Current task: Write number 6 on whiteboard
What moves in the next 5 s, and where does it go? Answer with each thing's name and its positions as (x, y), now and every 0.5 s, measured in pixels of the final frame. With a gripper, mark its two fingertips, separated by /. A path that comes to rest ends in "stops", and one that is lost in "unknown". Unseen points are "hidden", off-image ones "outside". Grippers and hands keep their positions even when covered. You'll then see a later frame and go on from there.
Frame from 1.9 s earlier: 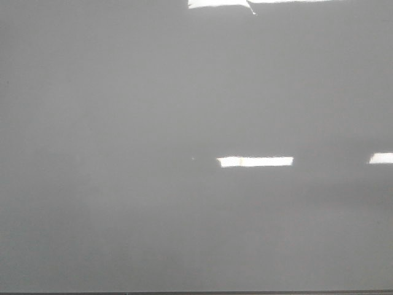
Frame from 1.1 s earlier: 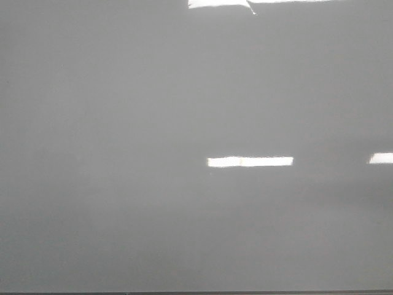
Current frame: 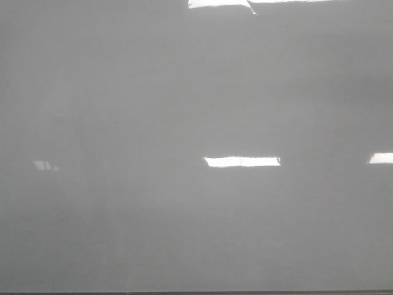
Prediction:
black whiteboard marker with red magnet: hidden hidden hidden hidden hidden hidden hidden (1, 14) (83, 37) (162, 57) (183, 63)
left gripper: outside outside outside outside outside outside outside outside (99, 107)/(112, 91) (122, 118)/(137, 101) (130, 121)/(147, 104)
right gripper: outside outside outside outside outside outside outside outside (378, 26)/(364, 9) (312, 27)/(294, 11) (263, 37)/(238, 16)

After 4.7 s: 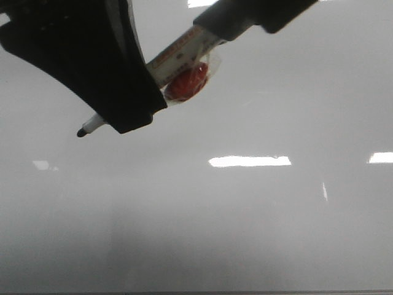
black whiteboard marker with red magnet: (179, 60) (186, 65) (192, 70) (252, 46) (323, 16) (333, 5) (303, 40) (298, 70) (319, 65) (358, 81) (365, 87)
left gripper: (136, 125)/(154, 108) (125, 119)/(142, 101) (114, 112)/(131, 94) outside outside outside outside outside outside outside (247, 88)/(271, 56)
right gripper: (270, 28)/(249, 12) (259, 42)/(231, 19) (248, 56)/(213, 26) outside outside outside (311, 43)/(318, 53) (310, 70)/(320, 81) (349, 53)/(361, 70) outside outside

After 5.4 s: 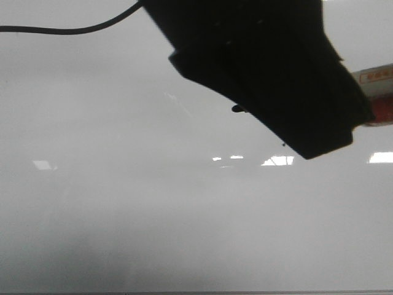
black whiteboard marker with red magnet: (364, 87) (335, 91) (306, 95) (132, 55) hidden hidden hidden (0, 49) stops
left gripper: (330, 147)/(359, 120) (296, 135)/(320, 113) (261, 123)/(281, 105) (108, 72)/(120, 60) outside (1, 54)/(2, 39) (1, 70)/(3, 50) outside outside outside outside

